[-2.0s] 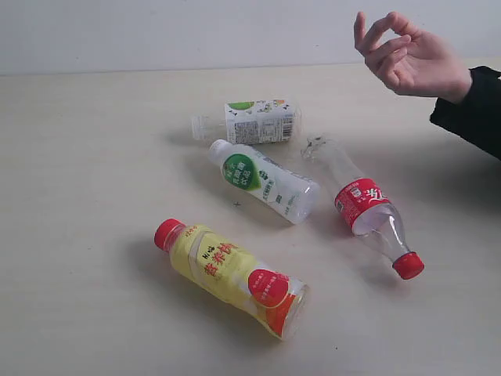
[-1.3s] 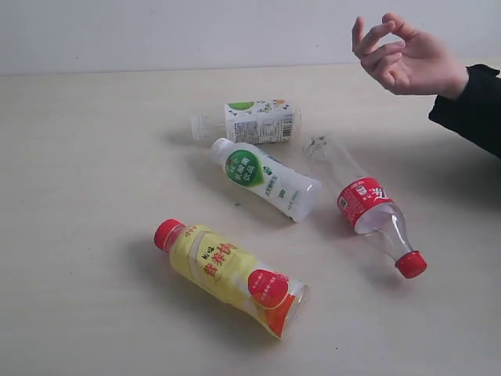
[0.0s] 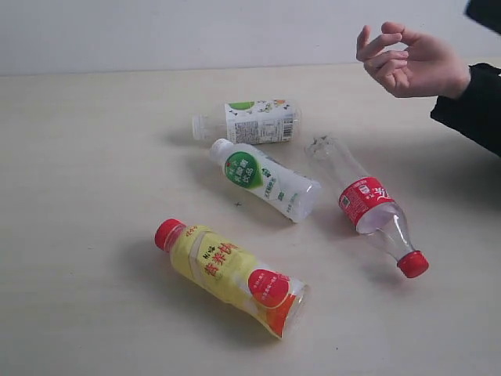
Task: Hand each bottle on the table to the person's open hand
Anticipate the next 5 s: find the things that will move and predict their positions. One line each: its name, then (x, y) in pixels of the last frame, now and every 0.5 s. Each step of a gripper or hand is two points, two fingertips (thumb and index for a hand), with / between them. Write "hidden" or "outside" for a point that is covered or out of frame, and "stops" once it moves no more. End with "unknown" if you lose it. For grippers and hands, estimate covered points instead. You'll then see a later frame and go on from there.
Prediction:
clear cola bottle with red label: (366, 203) (363, 204) (364, 204) (364, 204) (365, 204) (364, 204) (364, 205) (377, 184) (416, 115) (456, 47) (455, 34)
person's hand: (384, 27)/(366, 27) (376, 41)/(346, 38) (370, 52)/(321, 66) (371, 52)/(319, 61) (370, 52)/(320, 57) (369, 52)/(322, 54) (370, 52)/(326, 51) (370, 52)/(330, 47) (369, 55)/(327, 51) (368, 58)/(324, 55) (369, 59)/(324, 59)
robot's right gripper: (464, 5)/(473, 5) (347, 37)/(352, 32) outside (405, 158)/(430, 148) (364, 188)/(410, 167) (328, 196)/(376, 170) (328, 221)/(374, 195) (337, 220)/(368, 203) (349, 207)/(383, 189) (379, 82)/(425, 63) outside

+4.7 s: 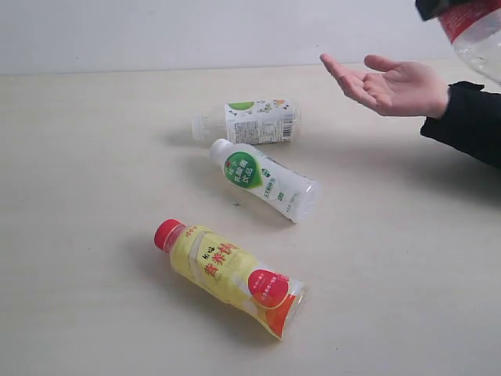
clear cola bottle with red label: (472, 20) (444, 43) (417, 66) (389, 89) (388, 89) (386, 90) (383, 91) (383, 92) (383, 91) (381, 88) hidden
person's hand: (367, 60)/(323, 56) (369, 59)/(325, 61) (372, 59)/(326, 66) (374, 59)/(327, 71) (374, 57)/(330, 70) (375, 55)/(328, 71) (376, 54)/(327, 71) (376, 52)/(330, 70) (377, 50)/(334, 67) (380, 42)/(338, 63) (435, 15)/(405, 24)
robot's right gripper: (424, 7)/outside (404, 34)/(454, 19) (362, 100)/(401, 88) (359, 106)/(397, 95) (358, 106)/(397, 95) (354, 107)/(401, 94) (353, 107)/(403, 94) (353, 107)/(409, 91) (358, 95)/(416, 77) (373, 37)/(437, 18) outside

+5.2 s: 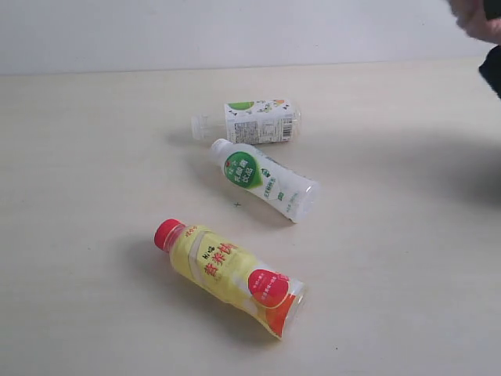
person's hand: (470, 0)/(448, 0) outside outside outside outside outside outside (361, 73)/(312, 106) (360, 82)/(308, 118) (358, 91)/(305, 127) (357, 93)/(305, 128)

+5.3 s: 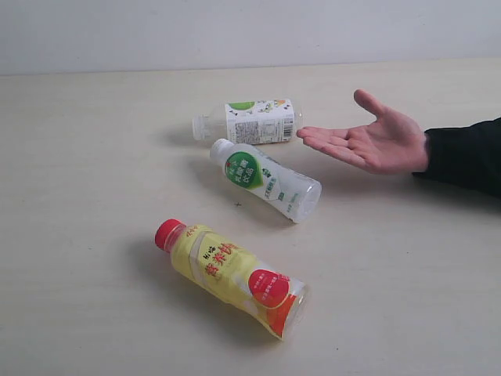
yellow bottle with red cap: (233, 276) (233, 276) (233, 276) (233, 276) (233, 276) (233, 276) (233, 275) (235, 270) (230, 248) (293, 146) (414, 80)
robot's right gripper: outside (430, 109)/(431, 109) (293, 202)/(293, 202) (246, 221)/(264, 198) (235, 269)/(267, 227) (230, 280)/(263, 230) (225, 294)/(256, 236) (228, 311)/(255, 252) (233, 313)/(255, 270) (211, 188)/(249, 143) (446, 95)/outside

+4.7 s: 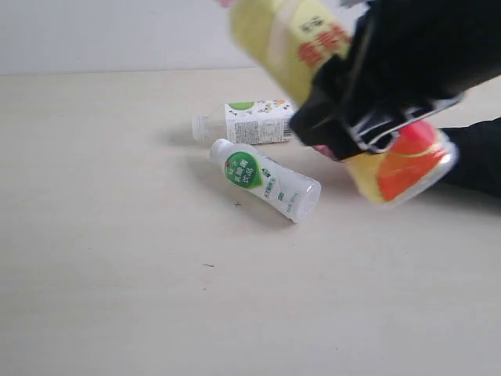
yellow bottle with red cap: (338, 88) (464, 74) (436, 121) (390, 132) (382, 138) (380, 139) (379, 141) (377, 138) (378, 136) (382, 126) (423, 85)
person's hand: (354, 100)/(306, 128) (353, 101)/(306, 128) (353, 105)/(307, 129) (355, 108)/(306, 130) (357, 109)/(307, 128) (359, 110)/(311, 125) (365, 111)/(317, 120) (370, 112)/(319, 116) (372, 109)/(320, 113) (378, 69)/(327, 99) (409, 27)/(376, 53)
robot's right gripper: (293, 129)/(339, 83) (490, 95)/outside (399, 142)/(451, 131) (358, 148)/(400, 138) (350, 157)/(391, 147) (350, 156)/(390, 146) (344, 157)/(394, 145) (357, 89)/(409, 77) (461, 73)/(462, 73) outside outside

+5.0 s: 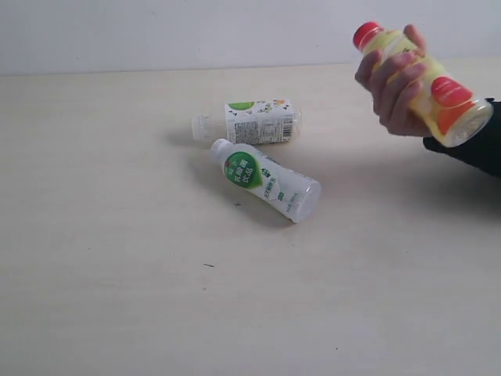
person's hand: (409, 27)/(376, 53) outside outside outside outside outside outside outside (361, 74)/(312, 92) (355, 87)/(306, 110) (353, 89)/(305, 112)

